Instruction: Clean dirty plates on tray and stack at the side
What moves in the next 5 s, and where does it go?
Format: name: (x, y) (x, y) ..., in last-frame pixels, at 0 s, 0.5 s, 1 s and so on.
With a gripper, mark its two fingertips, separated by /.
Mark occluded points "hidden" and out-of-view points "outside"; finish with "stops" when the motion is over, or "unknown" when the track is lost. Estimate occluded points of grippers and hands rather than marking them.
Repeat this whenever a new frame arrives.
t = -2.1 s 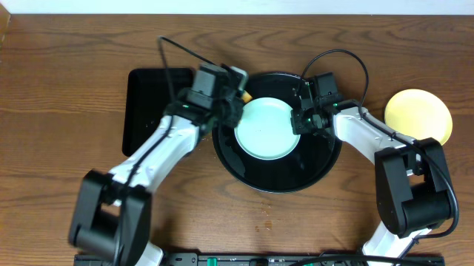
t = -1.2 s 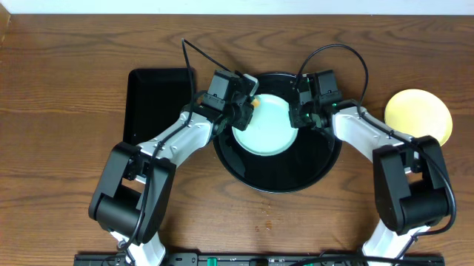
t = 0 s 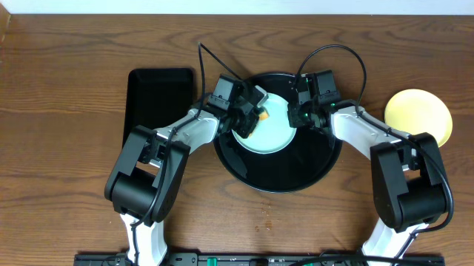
pale green plate: (264, 123) (264, 123) (264, 123) (263, 122) (263, 122) (270, 103) (273, 81) (277, 75) (281, 91) (273, 109) (264, 120)
green and yellow sponge: (256, 123) (264, 134) (267, 138) (265, 127) (250, 92) (187, 107) (142, 127) (146, 125) (170, 117) (212, 115) (254, 118)
robot's left gripper: (255, 119)/(257, 121) (264, 132)/(265, 133) (271, 137)/(272, 138) (265, 121)/(266, 122) (249, 83)/(251, 84) (175, 109)/(177, 109) (131, 125)/(138, 122) (140, 122)/(146, 119) (165, 114)/(166, 113) (223, 104)/(225, 104) (261, 116)/(262, 116)
robot's right gripper: (292, 111)/(292, 111) (292, 111)/(292, 111) (292, 111)/(292, 111) (292, 112)/(292, 112) (286, 114)/(295, 112) (294, 105)/(294, 105) (302, 68)/(302, 68) (302, 66)/(302, 66) (311, 86)/(311, 86) (300, 110)/(300, 110) (294, 116)/(294, 116)

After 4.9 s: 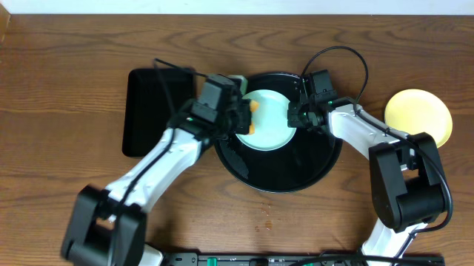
pale green plate: (264, 120) (264, 120) (264, 120) (264, 120) (264, 120) (266, 119) (276, 102) (287, 86) (294, 92) (309, 95) (381, 91)
green and yellow sponge: (249, 117) (275, 122) (277, 124) (264, 119) (224, 83) (179, 109) (165, 121) (161, 123) (163, 121) (167, 123) (167, 123)
robot's left gripper: (251, 113)/(253, 114) (282, 117)/(284, 117) (277, 123)/(278, 123) (265, 117)/(266, 117) (225, 82)/(226, 82) (172, 103)/(173, 102) (143, 118)/(145, 118) (156, 120)/(157, 120) (156, 115)/(160, 115) (144, 116)/(171, 114) (143, 116)/(172, 114)
robot's right gripper: (294, 116)/(294, 116) (294, 116)/(294, 116) (294, 116)/(294, 116) (294, 116)/(294, 116) (293, 116)/(293, 116) (295, 114)/(295, 114) (316, 80)/(316, 80) (310, 74)/(310, 74) (308, 79)/(308, 79) (326, 82)/(326, 82) (419, 91)/(419, 91)

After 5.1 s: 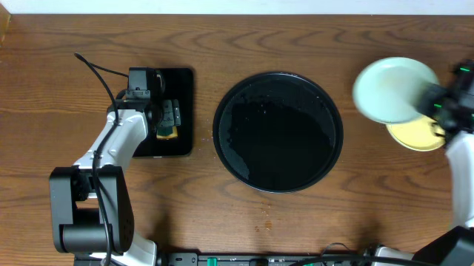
pale green plate: (396, 90) (430, 119) (418, 118) stops
robot's right gripper: (441, 100)/(441, 100) outside (433, 106)/(453, 119) (323, 112)/(354, 105) (300, 120)/(330, 108) (318, 112)/(354, 98) (382, 122)/(454, 102) (365, 146)/(423, 135) (345, 148)/(389, 140) (339, 154)/(378, 148) (339, 154)/(378, 148)

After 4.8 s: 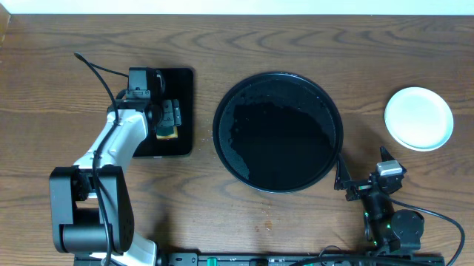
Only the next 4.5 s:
robot's left gripper: (143, 116)/(172, 114) (143, 116)/(173, 114) (113, 89)/(151, 85) (98, 150)/(140, 145) (100, 140)/(143, 139) (126, 146)/(161, 144) (121, 155)/(154, 148) stops

